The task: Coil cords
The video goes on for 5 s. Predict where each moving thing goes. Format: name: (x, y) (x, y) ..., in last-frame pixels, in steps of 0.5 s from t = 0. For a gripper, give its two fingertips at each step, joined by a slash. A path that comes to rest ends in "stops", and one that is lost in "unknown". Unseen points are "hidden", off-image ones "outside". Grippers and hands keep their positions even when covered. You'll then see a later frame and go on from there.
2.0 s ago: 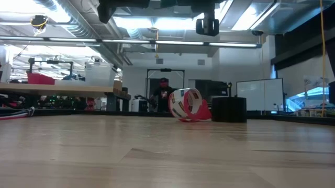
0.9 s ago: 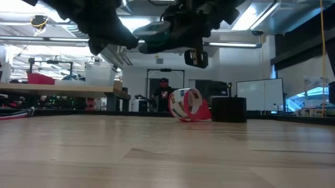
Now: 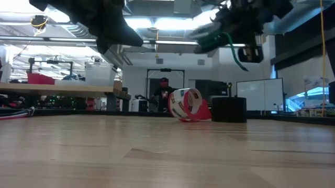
green cord coiled on a black winder: (210, 36) (222, 49) (219, 45) (228, 37) (244, 26) (255, 27) (256, 33) (245, 35) (216, 55) (211, 75) (215, 98)
robot's left gripper: (141, 44)/(141, 44) (128, 40)/(128, 40) (91, 16)/(91, 16) (87, 23)/(87, 23) stops
robot's right gripper: (218, 46)/(218, 47) (227, 57)/(228, 57) (222, 54)/(222, 54) (226, 30)/(226, 30) (246, 23)/(246, 23) (261, 36)/(261, 37) (259, 39)/(259, 39) (247, 37)/(247, 37) (216, 53)/(216, 53) (212, 83)/(212, 83) (223, 109)/(223, 110)

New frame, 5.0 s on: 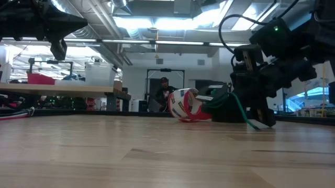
green cord coiled on a black winder: (215, 98) (215, 100) (213, 106) (213, 107) (213, 106) (211, 104) (208, 107) (203, 121) stops
robot's left gripper: (86, 22)/(86, 22) (86, 22)/(86, 22) (86, 22)/(86, 22) (86, 22)/(86, 22) (86, 22)/(86, 22) (86, 22)/(86, 22) (86, 21)/(86, 21) (86, 22)/(86, 22) (86, 22)/(86, 22) (85, 12)/(85, 12) outside
robot's right gripper: (223, 109)/(223, 110) (225, 114)/(226, 116) (226, 119)/(227, 121) (226, 119)/(227, 122) (227, 121)/(229, 124) (225, 117)/(232, 128) (223, 117)/(231, 127) (227, 121)/(233, 129) (225, 117)/(230, 126) (206, 37)/(206, 52) (223, 1)/(222, 2)

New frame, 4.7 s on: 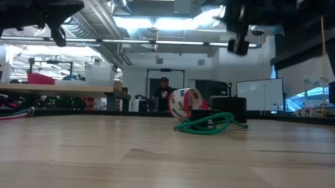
robot's left gripper: (82, 4)/(82, 4) (77, 2)/(77, 2) (79, 11)/(79, 11) (79, 11)/(79, 11) (79, 11)/(79, 11) (79, 11)/(79, 11) (80, 13)/(80, 13) (80, 36)/(80, 36) (80, 37)/(80, 37) (81, 35)/(81, 35) (90, 46)/(90, 46)
robot's right gripper: (209, 11)/(208, 21) (233, 0)/(233, 1) (257, 27)/(257, 27) (260, 56)/(260, 56) (265, 64)/(265, 64) (266, 67)/(266, 67) (261, 62)/(261, 63) (262, 65)/(262, 66) (265, 50)/(265, 50) (270, 34)/(270, 35) (270, 34)/(270, 34)

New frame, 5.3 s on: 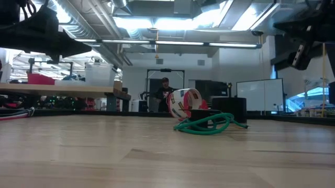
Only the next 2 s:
robot's right gripper: (273, 28)/(273, 28) (270, 44)/(270, 44) stops

